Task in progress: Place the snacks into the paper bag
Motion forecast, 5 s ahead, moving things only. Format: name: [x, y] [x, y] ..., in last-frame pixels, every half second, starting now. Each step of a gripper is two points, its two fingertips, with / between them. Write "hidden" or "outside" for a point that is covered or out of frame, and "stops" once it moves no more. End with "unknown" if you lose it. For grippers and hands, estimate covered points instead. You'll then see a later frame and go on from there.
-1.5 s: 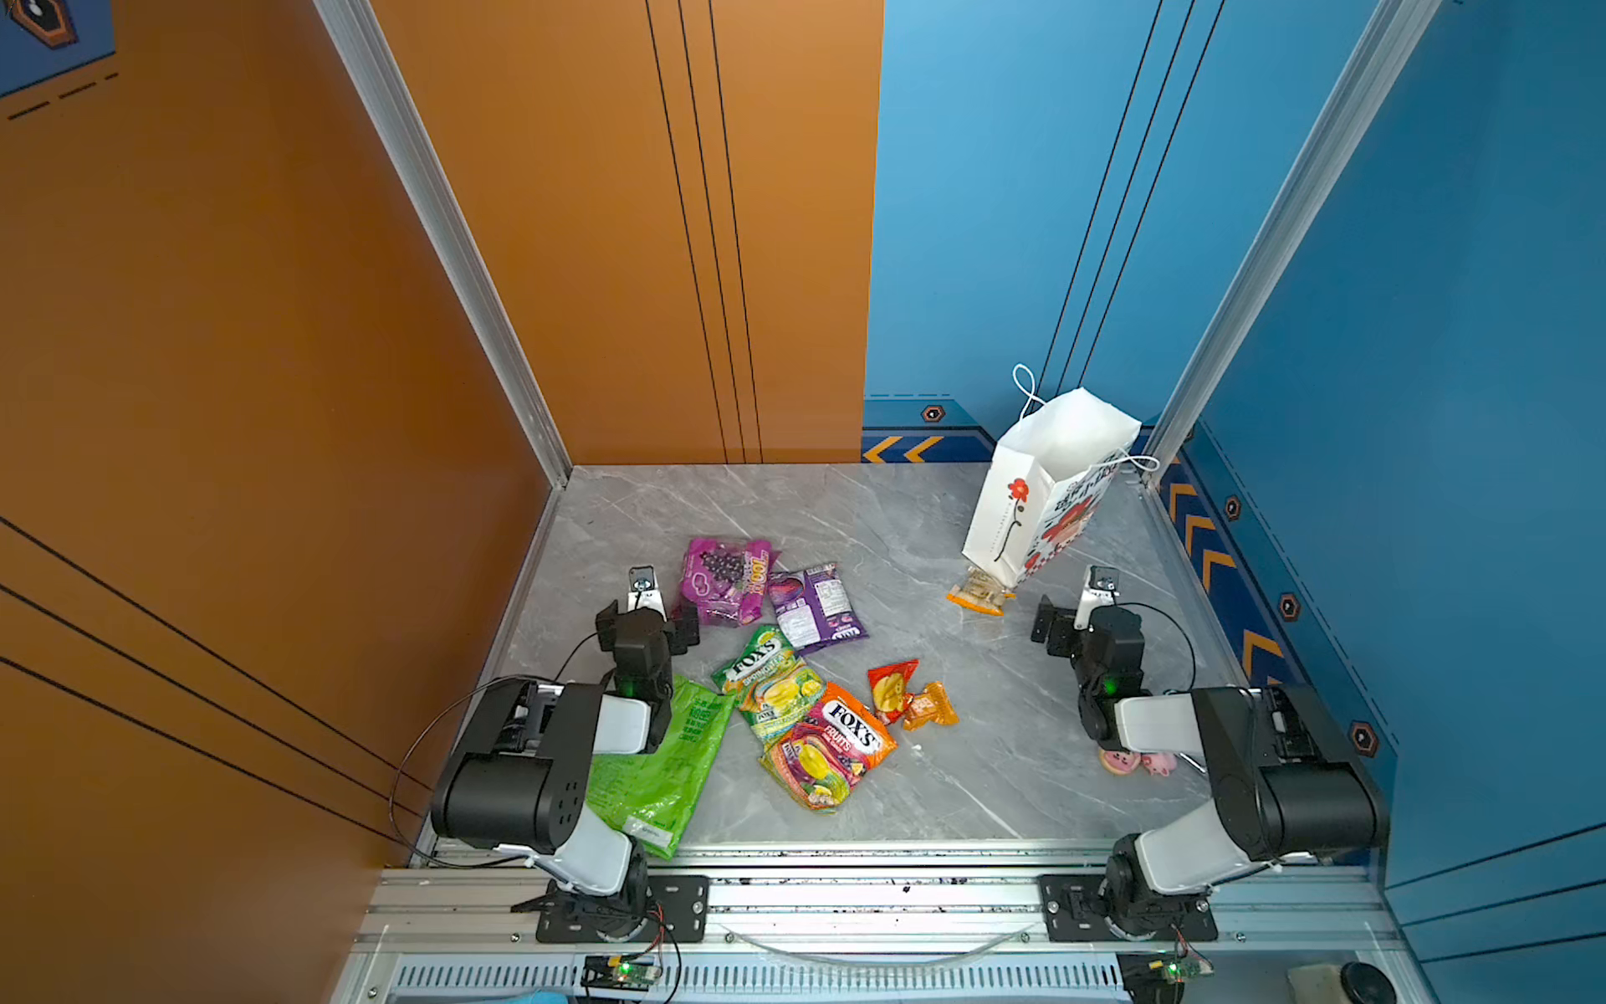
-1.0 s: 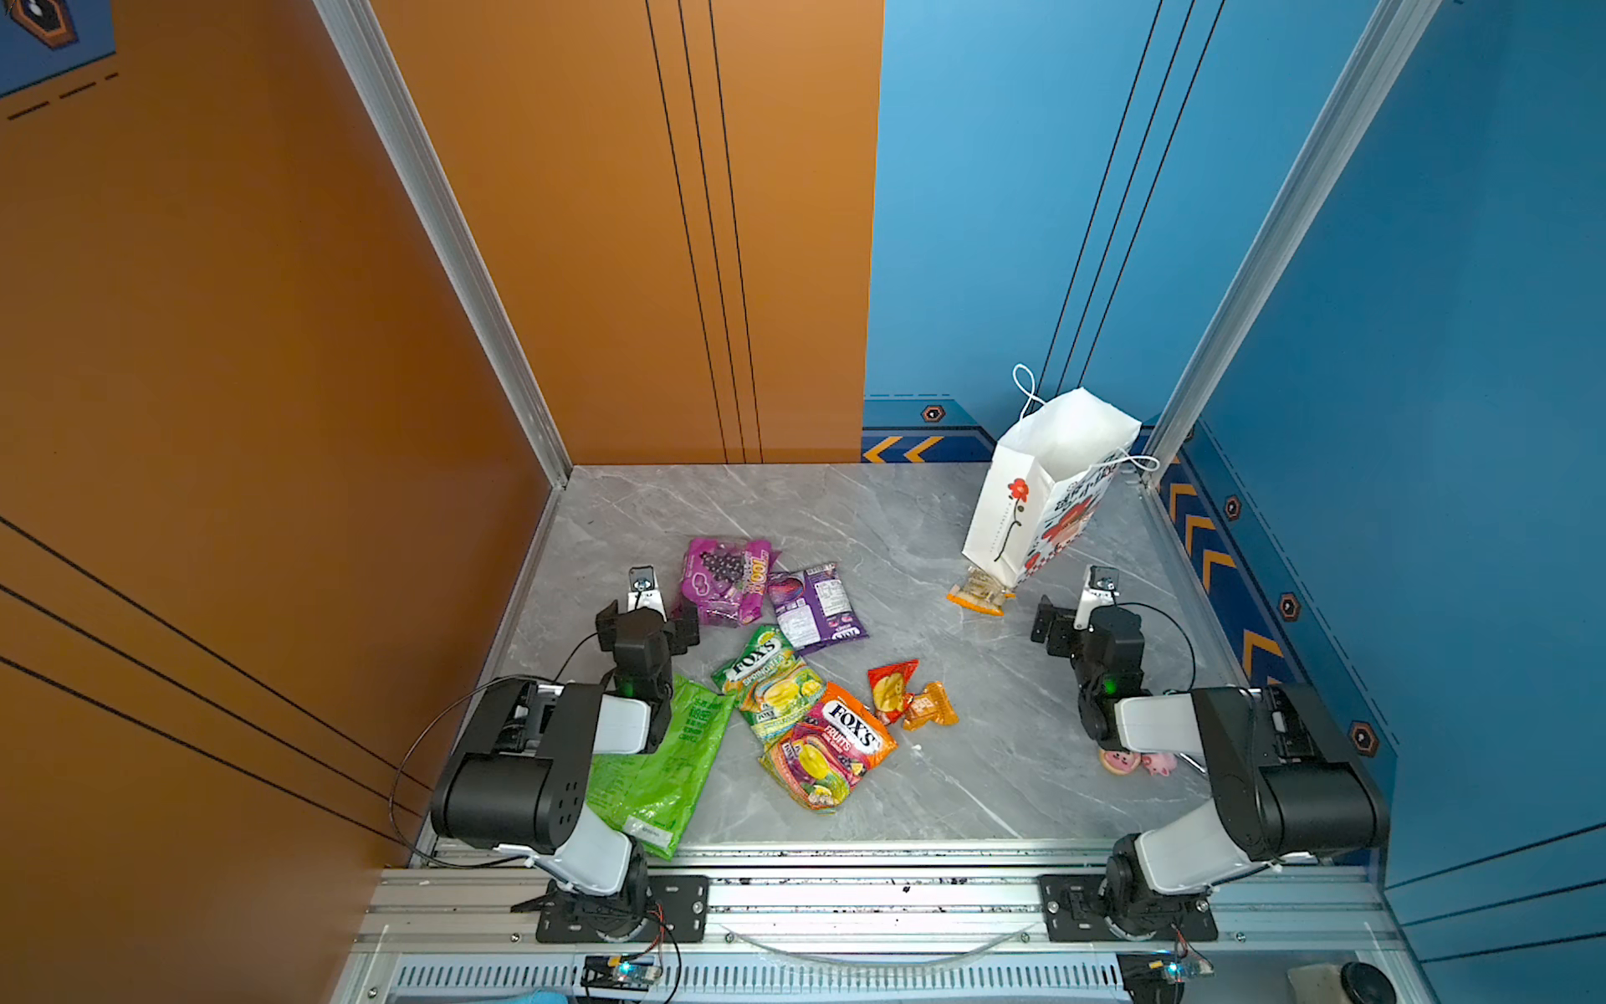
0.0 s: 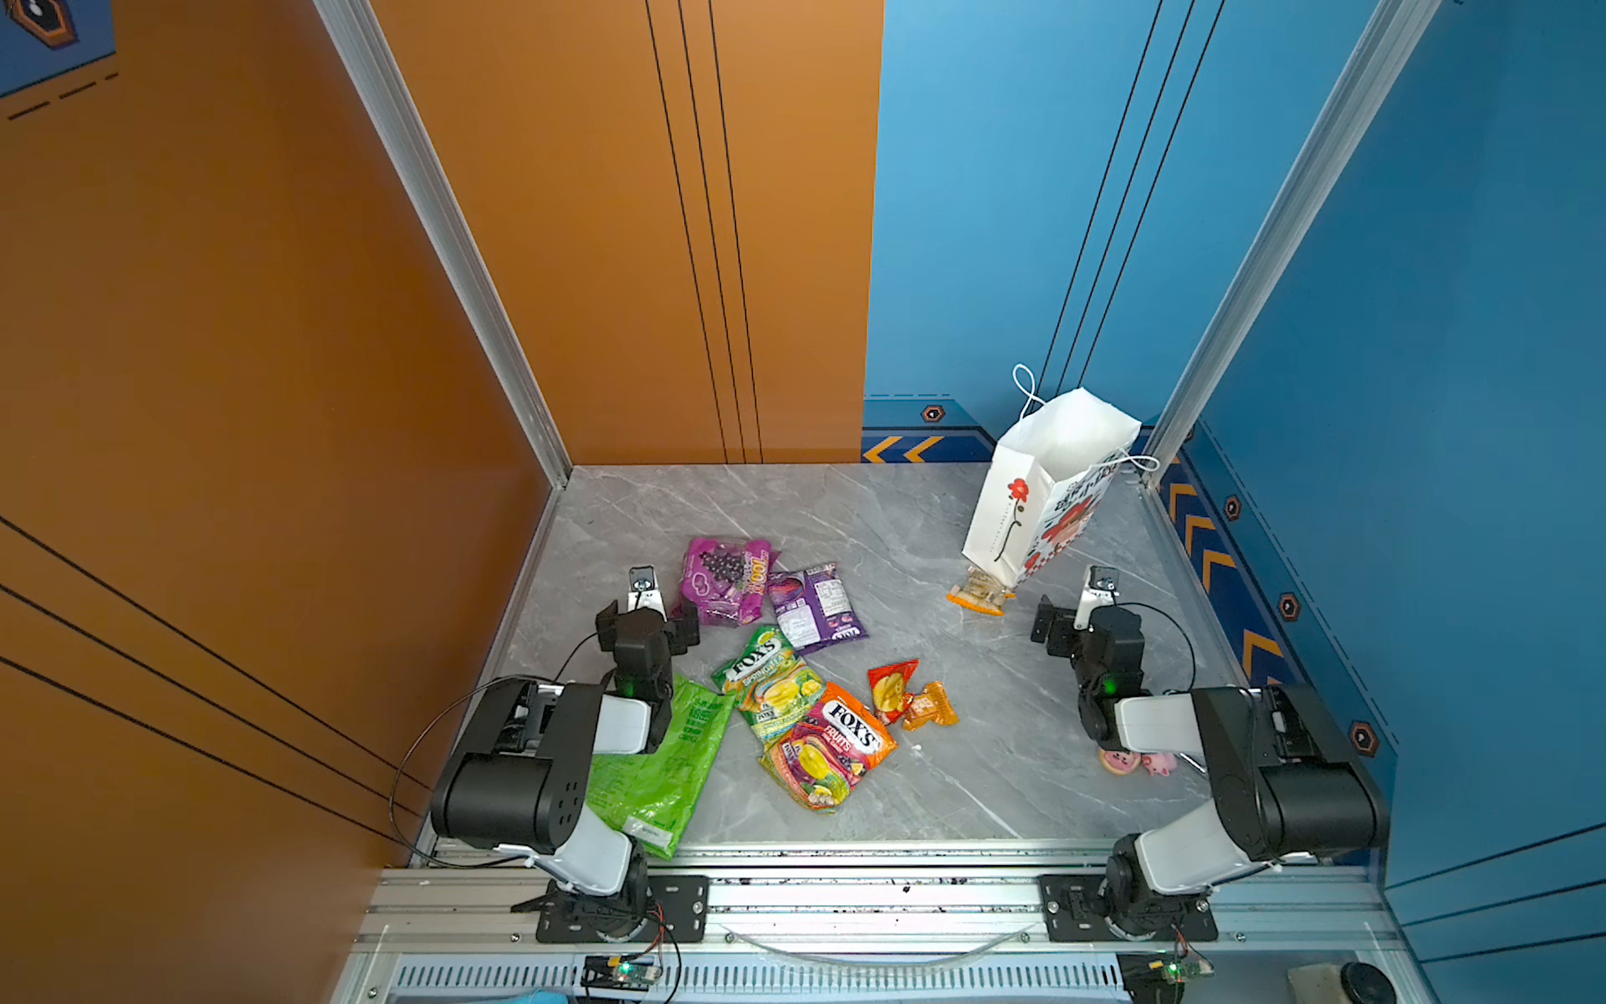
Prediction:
white floral paper bag: [1046, 487] [1046, 487] [1046, 487] [1046, 487] [1041, 487] [1061, 480] [1115, 464] [1113, 546] [1069, 659] stops
robot's left gripper: [622, 604]/[681, 598] [622, 601]/[686, 594] [603, 504]/[673, 481] [738, 510]/[796, 505] [766, 520]/[827, 528] [745, 522]/[807, 523] [737, 523]/[798, 521] [728, 531]/[788, 525] [724, 533]/[784, 526] [709, 541]/[769, 529] [659, 651]/[720, 633]
robot's right gripper: [1046, 599]/[1108, 607] [1041, 599]/[1106, 603] [1126, 502]/[1183, 540] [1113, 460]/[1164, 508] [1065, 465]/[1109, 502] [1085, 478]/[1089, 481] [1156, 467]/[1158, 468] [1188, 555]/[1189, 557] [1115, 698]/[1116, 699] [1121, 690]/[1122, 691] [1126, 679]/[1127, 680]

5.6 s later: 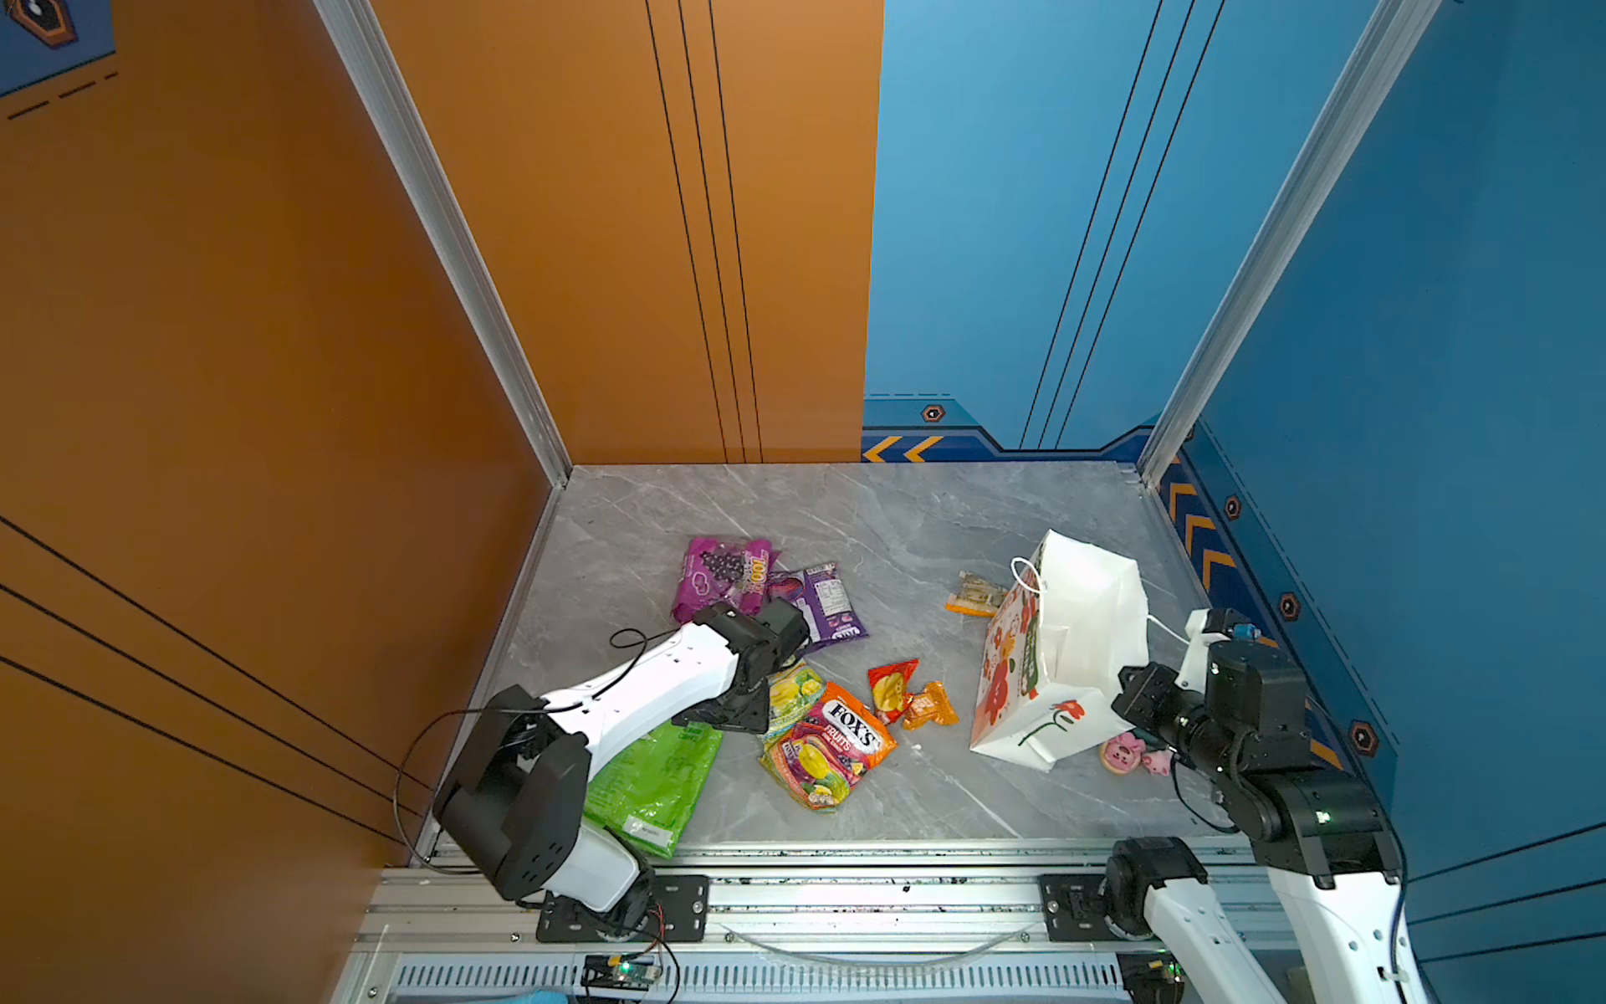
white floral paper bag: [1059, 653] [1059, 653] [1059, 653] [1059, 653] [1058, 651] [1056, 644] [1049, 638] [1040, 634] [1038, 627] [1036, 616] [1034, 610]
large green chip bag: [652, 761] [652, 761] [652, 750] [703, 688] [806, 596] [923, 528] [1029, 489] [1083, 486] [1078, 489] [1062, 521] [1040, 547]
robot's left gripper: [690, 717]/[741, 722] [702, 709]/[742, 723] [705, 724]/[706, 724] [727, 663]/[727, 663] [816, 577]/[816, 577] [914, 485]/[914, 485] [1046, 436]/[1046, 436] [1092, 428]/[1092, 428] [1081, 415]/[1081, 415] [1074, 475]/[1074, 475] [1051, 513]/[1051, 513]
robot's right gripper: [1123, 673]/[1124, 673] [1124, 673]/[1126, 674] [1123, 672]/[1125, 673] [1123, 671]/[1125, 672] [1124, 671]/[1125, 672] [1121, 670]/[1122, 671] [1103, 642]/[1104, 642] [1093, 637]/[1094, 637] stops

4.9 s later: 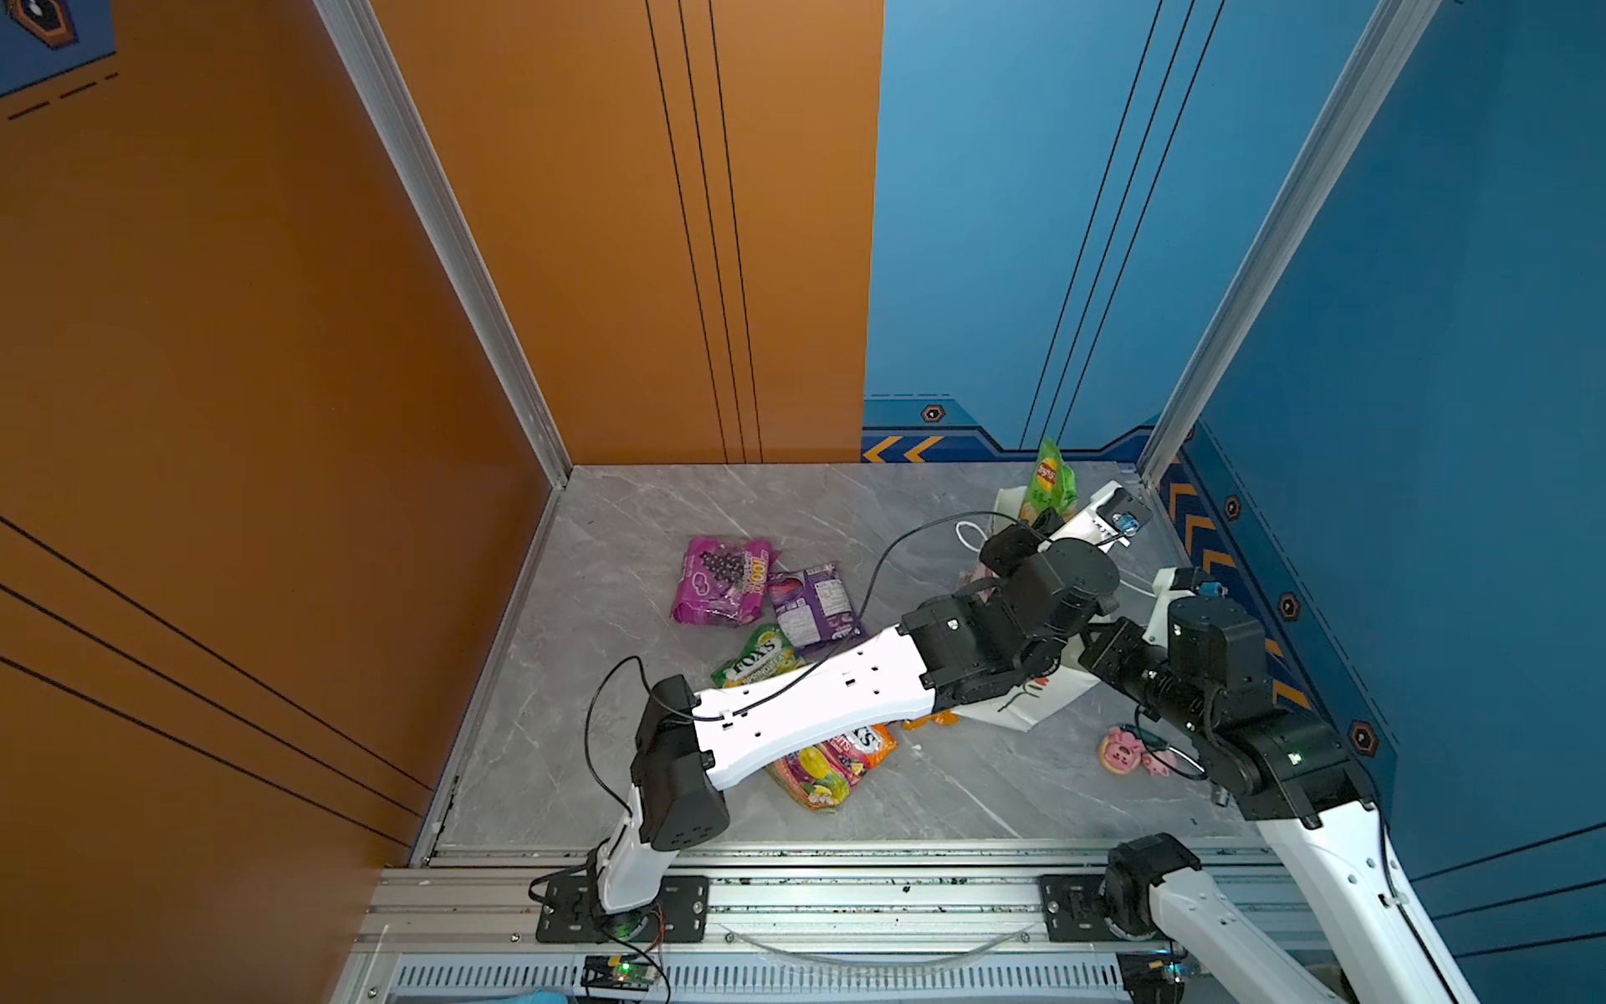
large green chip bag: [1041, 545] [1034, 555] [1034, 560] [1036, 567] [1049, 615] [1067, 615] [1058, 613] [1050, 611] [1044, 617] [1035, 624] [1029, 620]
robot's left gripper: [1051, 512]/[1051, 512] [1033, 524]/[1033, 524] [1033, 556]/[1033, 556] [1034, 575]/[1034, 575] [1040, 588]/[1051, 600] [1016, 582]/[1037, 599] [852, 535]/[896, 547] [720, 571]/[769, 567] [722, 576]/[768, 576] [749, 560]/[782, 569] [751, 576]/[756, 579]
robot's right gripper: [1084, 629]/[1085, 630] [1086, 627]/[1088, 628] [1094, 626]/[1096, 627] [1098, 626]/[1099, 627] [1103, 626]/[1104, 627] [1110, 618]/[1111, 619] [1066, 604]/[1067, 605] [1058, 598]/[1060, 598] [1094, 608]/[1096, 608] [1091, 621]/[1093, 621] [1086, 619]/[1088, 619]

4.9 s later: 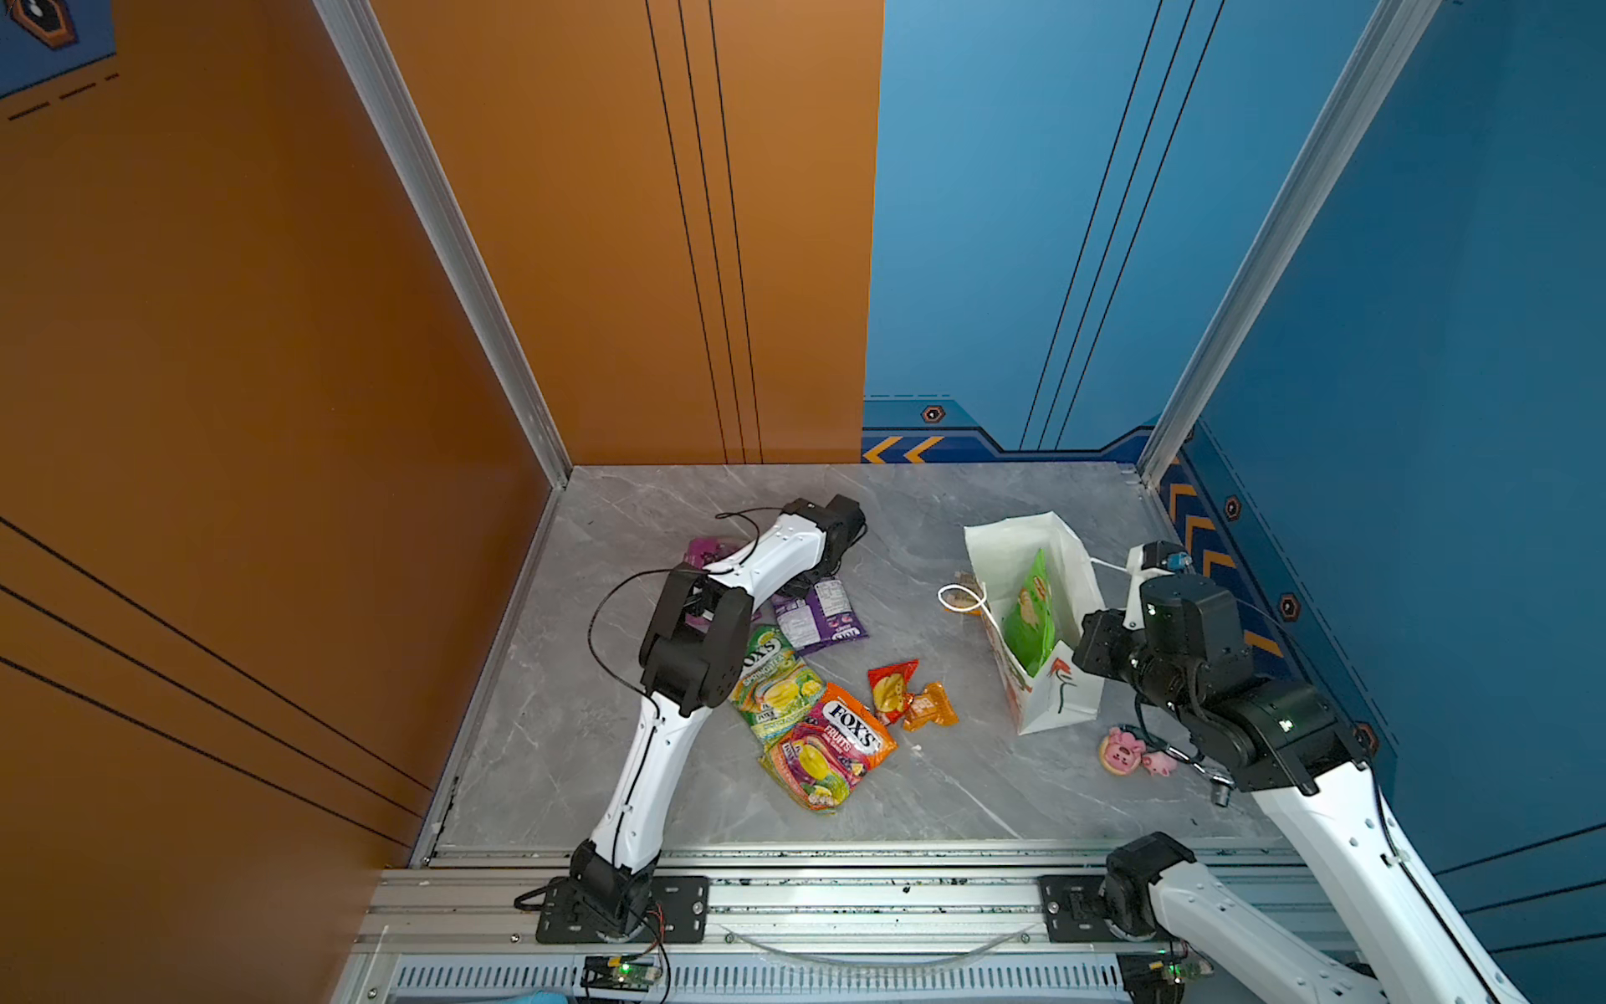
white floral paper bag: [1034, 620] [1034, 620] [1027, 617] [1015, 619] [1021, 619] [1036, 616] [1031, 616] [1022, 619] [1017, 618] [1009, 615] [1001, 612]
large green chip bag: [1029, 620] [1031, 618] [1018, 622] [998, 623] [996, 632] [1009, 629] [1003, 622] [995, 624] [989, 623] [980, 619] [971, 615]
magenta snack bag: [723, 580] [721, 578] [725, 584] [740, 575] [778, 542] [842, 507] [919, 470] [986, 475] [1008, 504] [1006, 528] [1004, 552]
robot's left gripper: [750, 575]/[760, 580] [747, 576]/[747, 576] [728, 576]/[728, 576] [738, 572]/[738, 572] [761, 537]/[761, 537] [831, 483]/[831, 483] [909, 450]/[909, 450] [987, 457]/[987, 457] [1018, 495]/[1018, 495] [1015, 506]/[1015, 506] [999, 531]/[999, 531]
robot's right gripper: [1087, 620]/[1089, 620] [1084, 618]/[1086, 619] [1085, 617]/[1087, 617] [1045, 618]/[1046, 618] [1073, 613]/[1075, 613] [1086, 615]/[1087, 616] [1073, 612]/[1074, 613] [1056, 607]/[1058, 608] [1052, 598]/[1053, 599] [1039, 591]/[1041, 592] [1038, 596]/[1039, 597]

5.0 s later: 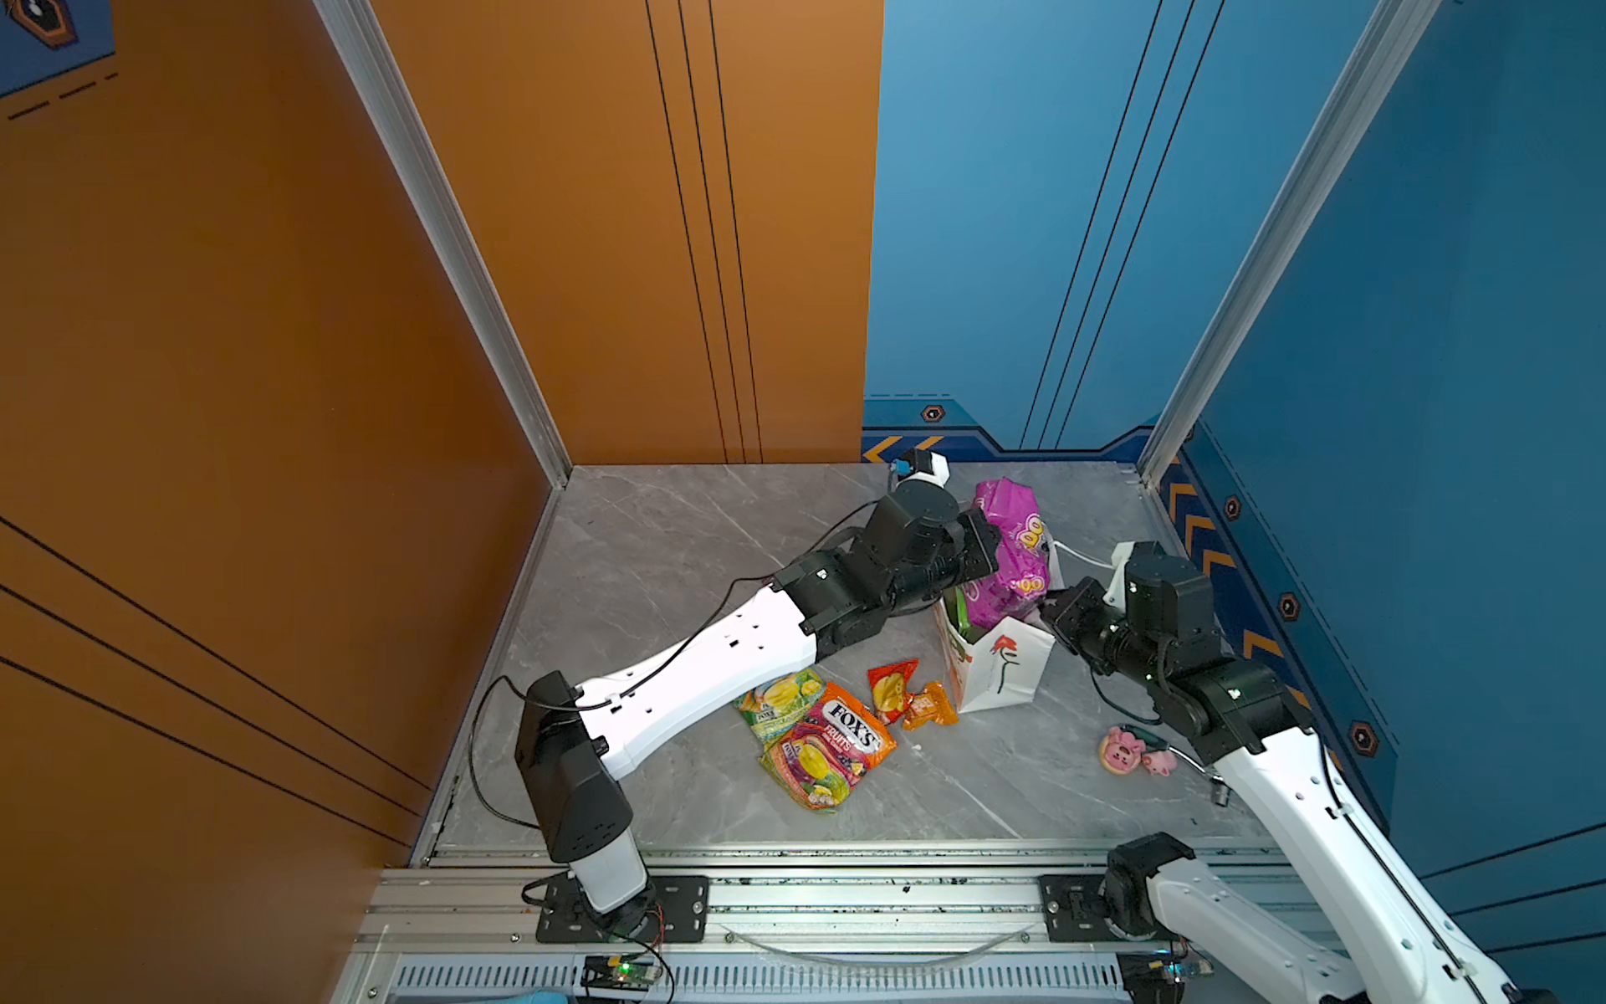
white floral paper bag: [1001, 612] [1001, 611] [1001, 610] [1000, 610] [999, 610] [1001, 612] [1006, 615] [1007, 615] [1004, 615] [1019, 612] [1062, 634]
magenta snack bag: [1004, 552] [1003, 557] [1001, 561] [990, 571] [982, 579] [990, 591] [1002, 606] [1005, 607] [1001, 607] [1019, 607] [1065, 615]
robot's left gripper: [999, 531]/[999, 531] [993, 524]/[993, 524] [999, 537]/[999, 537] [984, 558]/[984, 558] [975, 561]/[975, 561] [981, 562]/[985, 561] [983, 555]/[1000, 553] [919, 530]/[976, 529] [905, 564]/[952, 565] [974, 560]/[974, 560] [1043, 594]/[1043, 594]
robot's right gripper: [1038, 596]/[1039, 597] [1044, 596]/[1045, 597] [1040, 598]/[1041, 599] [1045, 597]/[1046, 598] [1043, 597]/[1045, 598] [1043, 598]/[1044, 599] [1045, 604]/[1046, 605] [1052, 603]/[1053, 604] [1047, 605]/[1048, 606] [1071, 599]/[1072, 599] [1130, 611]/[1131, 612]

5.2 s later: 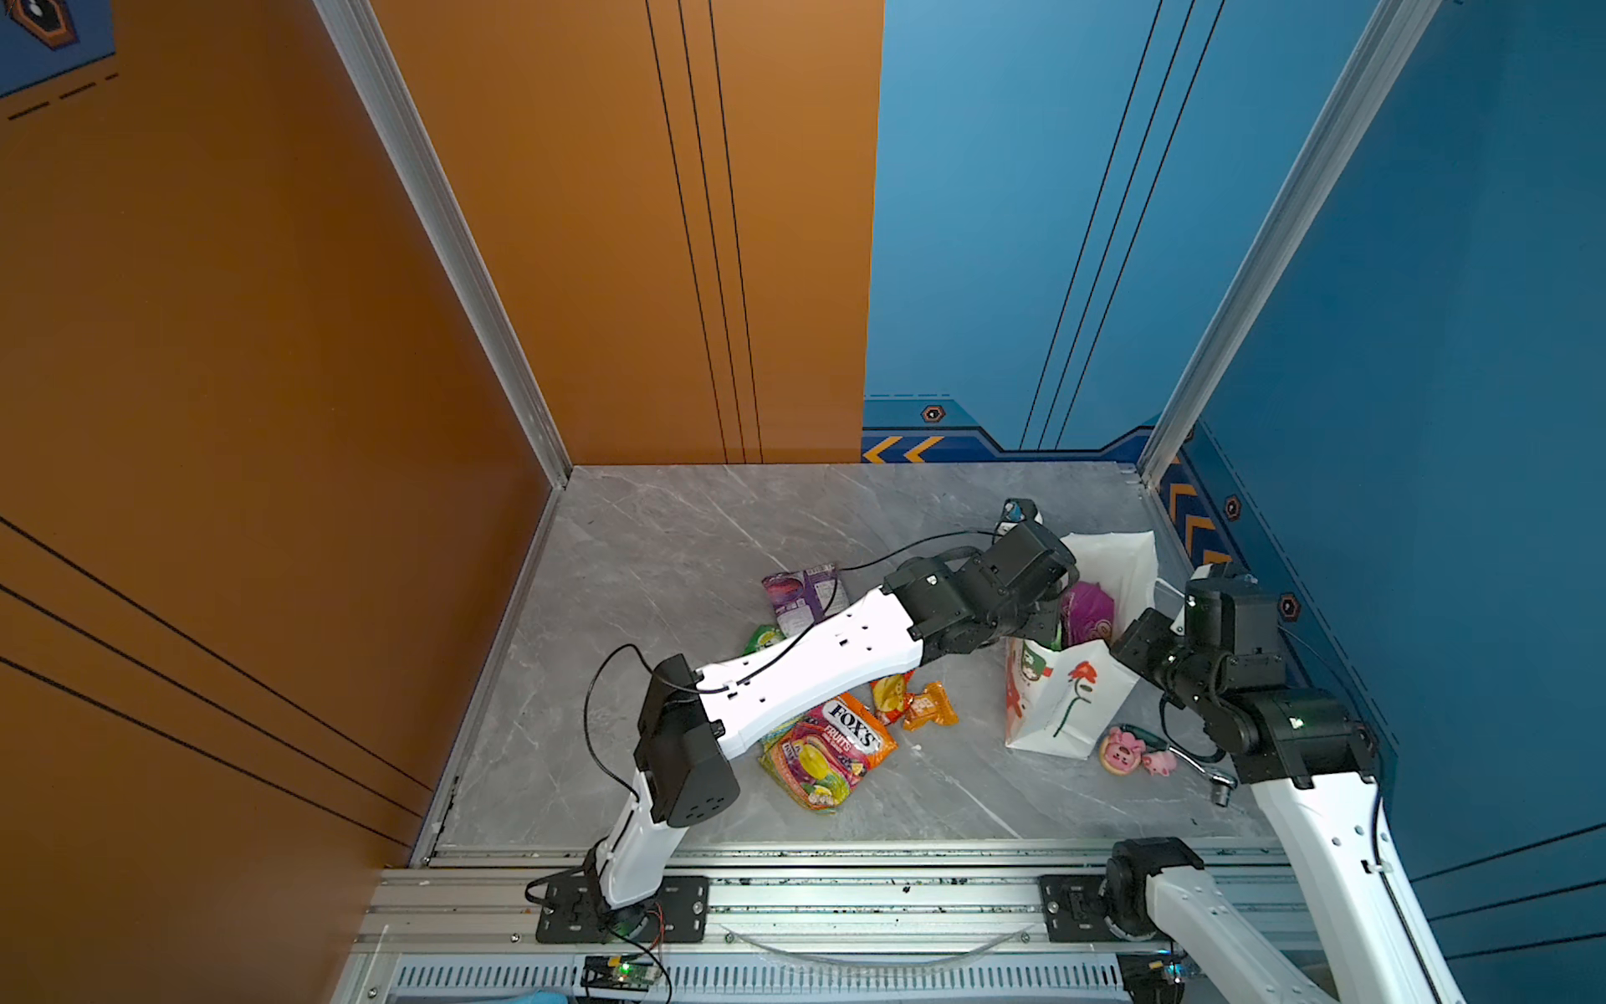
white floral paper bag: [1079, 643] [1085, 647] [1092, 652] [1093, 653] [1076, 642] [1058, 631] [1044, 622] stops
magenta snack bag: [1084, 617] [1092, 621] [1100, 625] [1103, 625] [1083, 615] [1063, 605] [1046, 597] stops
robot's left gripper: [1040, 602]/[1040, 602] [1051, 601]/[1051, 601] [1085, 604]/[1085, 604] [1066, 600]/[1066, 600] [1006, 578]/[1006, 578] [1013, 585]/[1017, 586] [985, 573]/[1046, 584] [827, 584]/[899, 595] [792, 685]/[853, 682] [849, 720]/[900, 722] [844, 732]/[880, 734]
robot's right gripper: [1132, 631]/[1134, 632] [1134, 634]/[1136, 635] [1159, 647]/[1160, 648] [1134, 641]/[1135, 642] [1076, 603]/[1077, 604] [1100, 610]/[1101, 611] [1104, 612]/[1105, 613] [1107, 614]/[1109, 614] [1108, 621]/[1109, 621] stops

